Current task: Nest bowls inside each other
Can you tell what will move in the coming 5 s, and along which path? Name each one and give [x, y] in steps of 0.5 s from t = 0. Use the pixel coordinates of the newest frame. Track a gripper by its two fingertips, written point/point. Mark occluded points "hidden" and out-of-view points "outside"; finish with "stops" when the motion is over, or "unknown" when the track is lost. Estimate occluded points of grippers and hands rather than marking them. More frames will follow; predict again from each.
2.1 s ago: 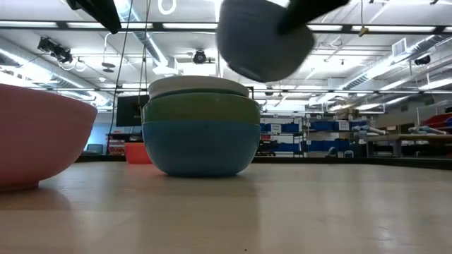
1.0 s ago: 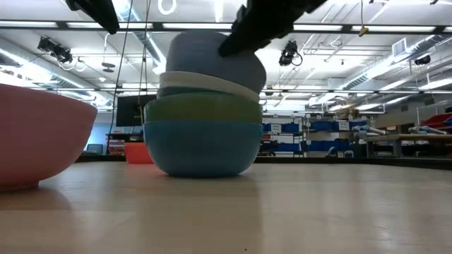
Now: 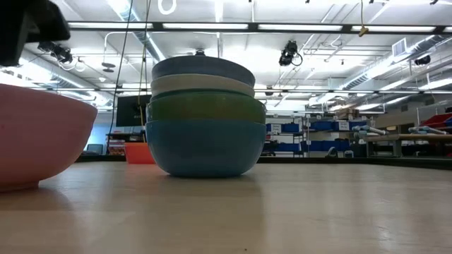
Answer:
pale pink bowl: [14, 137] [14, 137] [14, 137] [28, 135] [64, 51] [148, 14] [189, 36] [198, 64] [199, 68] stops
robot's left gripper: [8, 63]/outside outside outside outside [37, 38]/[36, 37] outside [189, 26]/[189, 26] [193, 63]/[193, 63] [202, 59]/[201, 56] [195, 48]/[194, 42] outside

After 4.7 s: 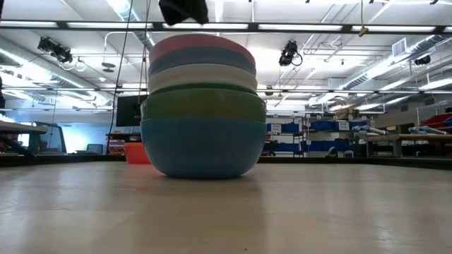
robot's left gripper: [204, 22]/[203, 14] [167, 15]/[168, 12] [160, 42]/[160, 42] [155, 55]/[155, 56] [154, 58]/[155, 59] [153, 61]/[153, 61] [145, 107]/[145, 107] [147, 129]/[147, 129] [141, 140]/[141, 140] stops

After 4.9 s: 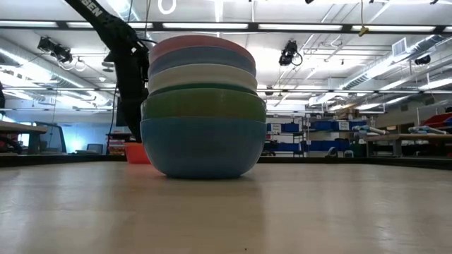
robot's left gripper: [142, 141]/[142, 141] [152, 129]/[152, 130] [147, 138]/[147, 139] [145, 141]/[146, 142] [146, 141]/[147, 142] stops
robot's right gripper: outside outside/[261, 3] outside/[261, 3] outside/[260, 5] [258, 2]/[259, 9] stops

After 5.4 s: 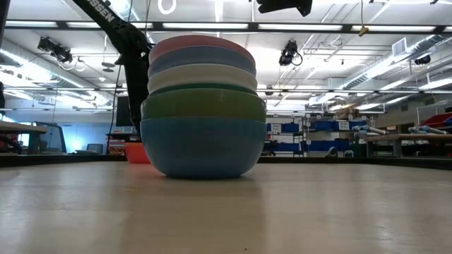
robot's left gripper: [148, 142]/[148, 142] [154, 128]/[154, 128] [150, 129]/[151, 130] [151, 144]/[152, 145] [147, 144]/[147, 145] [148, 144]/[148, 145] [151, 135]/[152, 136] [148, 138]/[149, 139] [150, 138]/[151, 139] [150, 139]/[151, 139] [147, 144]/[148, 144]

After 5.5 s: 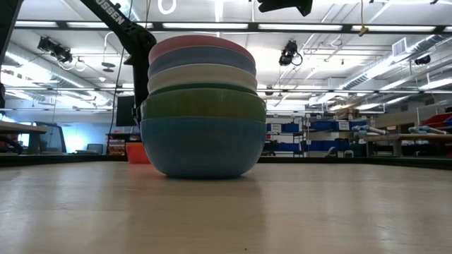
robot's left gripper: [149, 143]/[150, 143] [148, 143]/[148, 143] [153, 134]/[153, 134] [154, 123]/[154, 124] [151, 131]/[151, 131] [155, 137]/[156, 138] [156, 140]/[157, 140] [155, 146]/[156, 147] [154, 147]/[154, 147] [153, 147]/[153, 147] [159, 141]/[159, 141]

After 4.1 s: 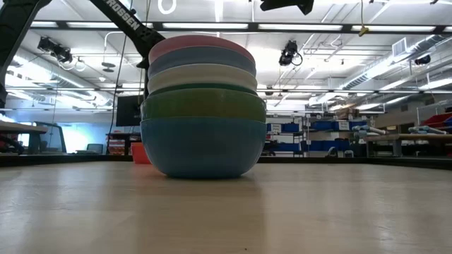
robot's left gripper: [154, 147]/[154, 147] [153, 147]/[153, 147] [159, 140]/[159, 141] [156, 140]/[156, 141] [155, 146]/[155, 146] [155, 146]/[156, 146] [153, 145]/[153, 145] [155, 137]/[155, 137] [152, 136]/[152, 136] [171, 94]/[171, 94] [187, 24]/[187, 24]
robot's right gripper: outside/[261, 7] outside/[261, 7] outside/[261, 7] outside/[261, 7] [261, 1]/[262, 8] [261, 0]/[262, 8] [261, 0]/[262, 8] [261, 0]/[262, 8] outside/[262, 7] [262, 4]/[263, 11] [273, 22]/[276, 27]

